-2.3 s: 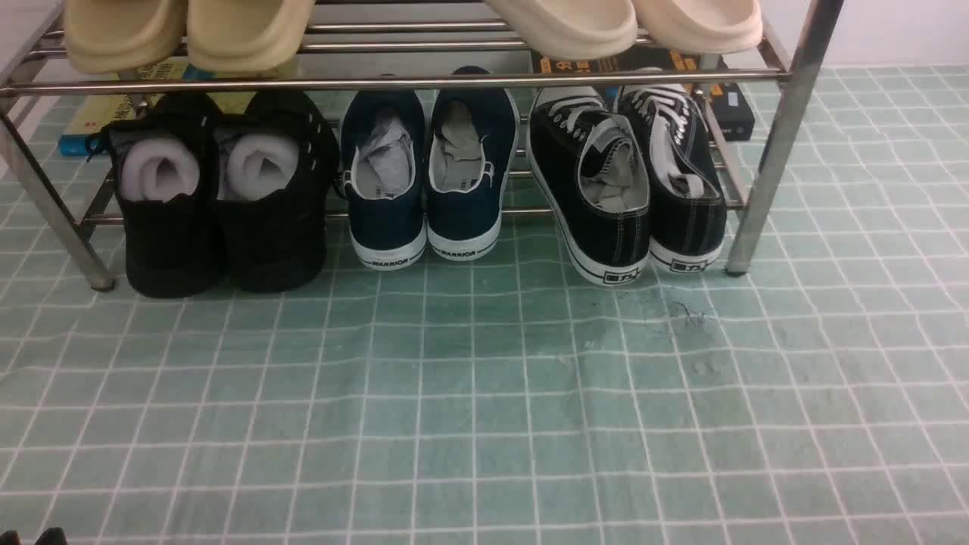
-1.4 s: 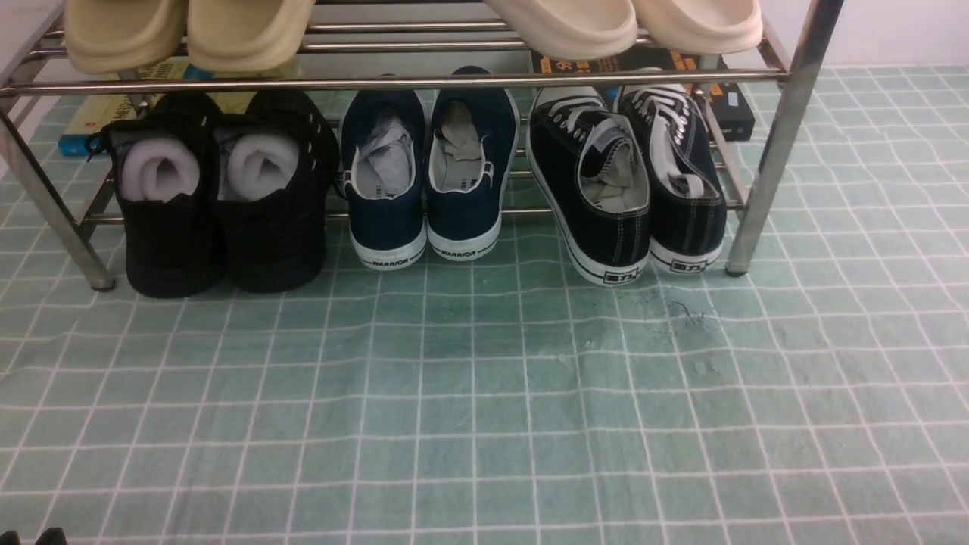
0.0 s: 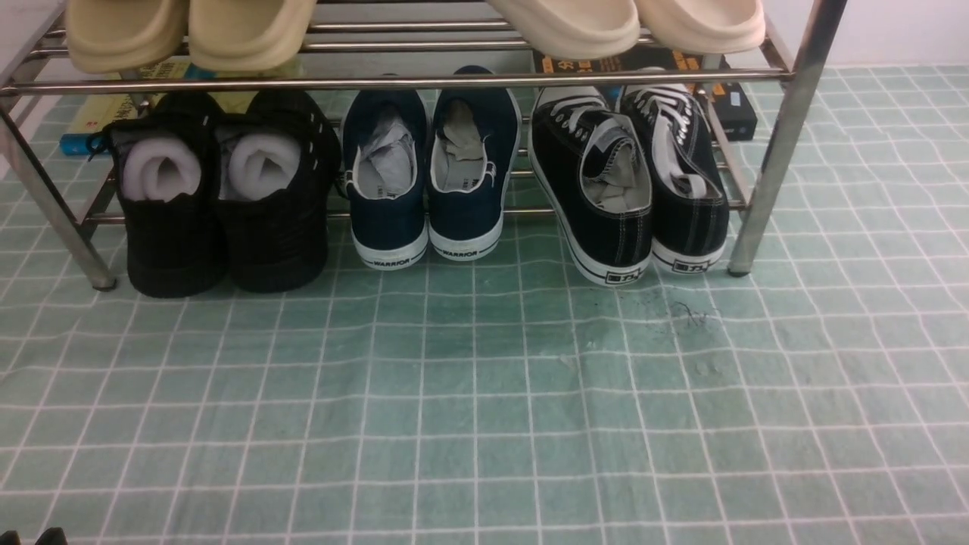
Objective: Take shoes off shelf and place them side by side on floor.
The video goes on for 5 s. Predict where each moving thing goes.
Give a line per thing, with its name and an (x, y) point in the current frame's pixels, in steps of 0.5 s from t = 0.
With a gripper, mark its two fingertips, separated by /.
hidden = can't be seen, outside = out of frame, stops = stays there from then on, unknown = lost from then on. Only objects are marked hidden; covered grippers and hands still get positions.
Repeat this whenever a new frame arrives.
black canvas sneaker with white laces: (591, 183) (591, 183) (591, 183) (591, 183) (591, 184) (591, 180) (580, 185) (589, 326) (557, 407) (538, 390) (523, 394)
robot's right gripper: outside outside (750, 424)/(751, 422) (587, 207)/(618, 192) (564, 226)/(596, 209) (572, 203)/(573, 203) (551, 166)/(554, 166) (564, 384)/(568, 383) (508, 429)/(511, 428) (495, 424)/(499, 423) (453, 439)/(488, 432)

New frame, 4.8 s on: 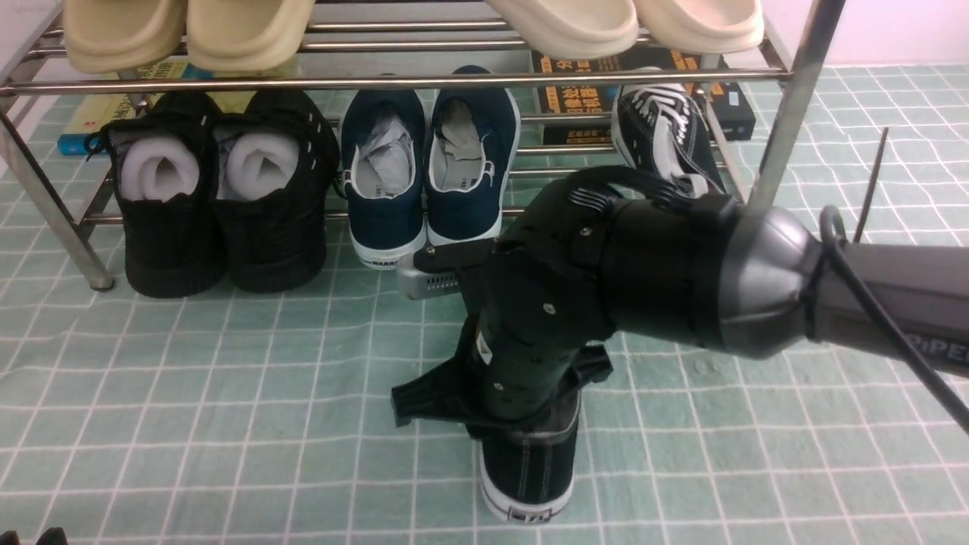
black canvas sneaker with white laces: (674, 170) (674, 170) (674, 170) (674, 170) (679, 175) (686, 268) (671, 343) (644, 370) stops
robot's right gripper: (480, 431)/(491, 429) (509, 351)/(530, 343) (645, 244)/(652, 242) (629, 188)/(670, 165) (645, 224)/(674, 206) (675, 267)/(677, 266) (630, 413)/(633, 412) (609, 403)/(618, 402) (589, 341)/(624, 331) (830, 287)/(830, 287) (803, 394)/(803, 394)

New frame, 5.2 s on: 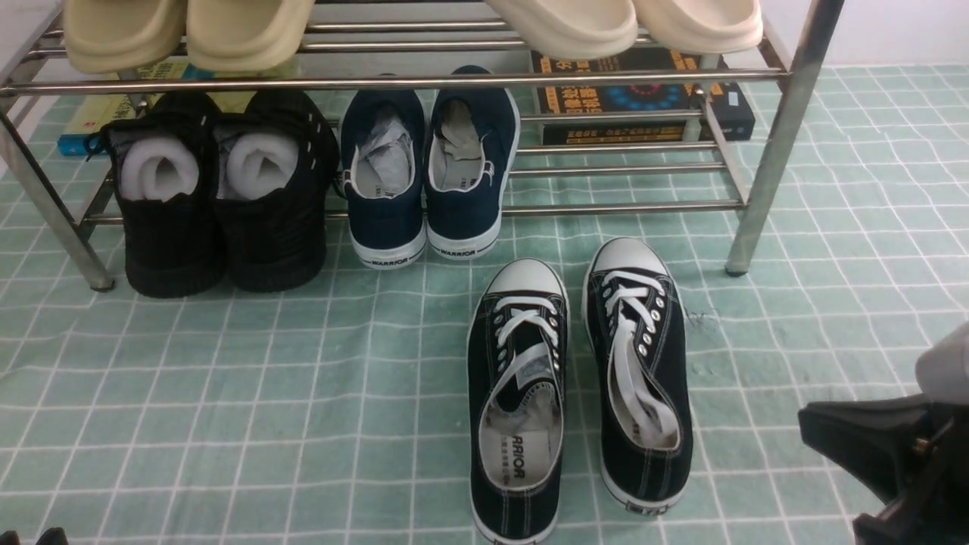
robot's right gripper: (803, 436)/(805, 435) (822, 433)/(825, 431) outside outside outside outside outside stops

